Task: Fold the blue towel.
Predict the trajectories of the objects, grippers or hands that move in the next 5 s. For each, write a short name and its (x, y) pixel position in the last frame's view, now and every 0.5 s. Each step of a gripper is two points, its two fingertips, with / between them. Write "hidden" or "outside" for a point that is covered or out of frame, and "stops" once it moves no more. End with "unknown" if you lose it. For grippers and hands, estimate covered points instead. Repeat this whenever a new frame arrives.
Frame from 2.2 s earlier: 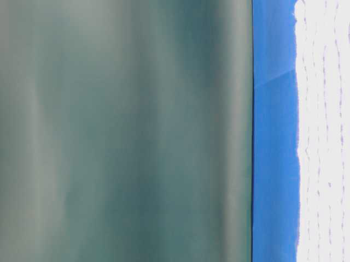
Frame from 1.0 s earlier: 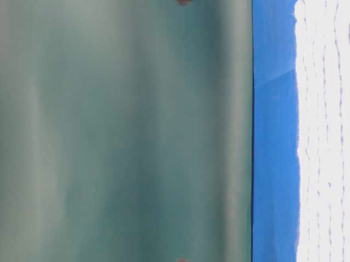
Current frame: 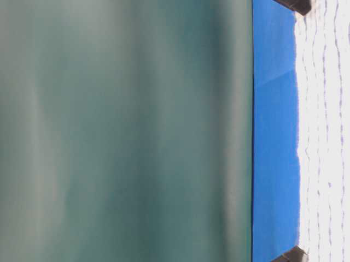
white towel with blue stripes: (334, 131) (334, 131) (332, 131) (324, 131) (317, 130) (310, 130) (337, 131) (347, 131) stops
left gripper: (307, 255)/(301, 249) (304, 255)/(301, 253) (296, 255)/(294, 253) (275, 257)/(272, 254) outside outside outside outside outside outside outside
right gripper: (309, 11)/(304, 14) (306, 13)/(302, 15) (293, 13)/(290, 15) (265, 18)/(261, 20) outside outside outside outside outside outside outside

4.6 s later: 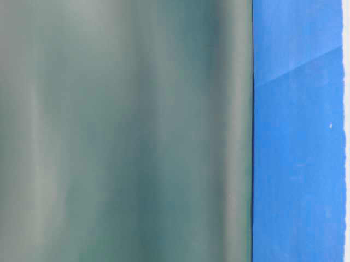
white towel with blue stripes: (348, 131) (348, 131) (347, 131) (344, 131) (327, 131) (306, 131) (290, 134) (286, 113) (288, 76) (290, 38) (301, 60)

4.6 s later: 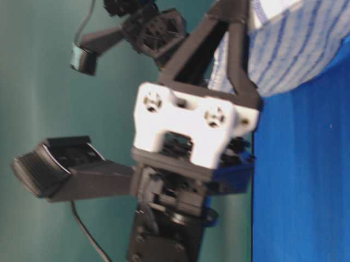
white towel with blue stripes: (293, 35) (303, 65) (313, 95) (323, 125) (325, 126) (325, 126) (325, 126) (325, 126) (325, 126) (320, 127) (315, 128)
left gripper: outside outside outside outside (242, 198)/(223, 196) (210, 173)/(200, 171) (216, 152)/(209, 151) (259, 145)/(254, 143) (282, 141)/(278, 139) (277, 144)/(274, 142) (267, 148)/(263, 146)
right gripper: outside outside outside (265, 156)/(262, 158) (206, 142)/(202, 143) (203, 101)/(198, 104) (218, 85)/(214, 88) (263, 90)/(259, 93) (283, 95)/(280, 97) (275, 99)/(272, 101) (261, 103)/(258, 105)

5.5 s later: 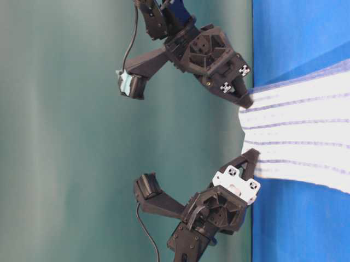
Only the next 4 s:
white towel with blue stripes: (310, 129) (309, 129) (311, 128) (328, 125) (338, 124) stops
left gripper: (258, 152)/(255, 150) (255, 153)/(252, 151) (282, 154)/(277, 151) (326, 165)/(318, 160) (349, 174)/(348, 170) outside outside (253, 260)/(245, 259) outside
right gripper: (252, 105)/(248, 108) (259, 98)/(255, 101) (268, 88)/(263, 91) (318, 70)/(311, 75) (349, 65)/(343, 69) outside (349, 39)/(343, 44) outside outside

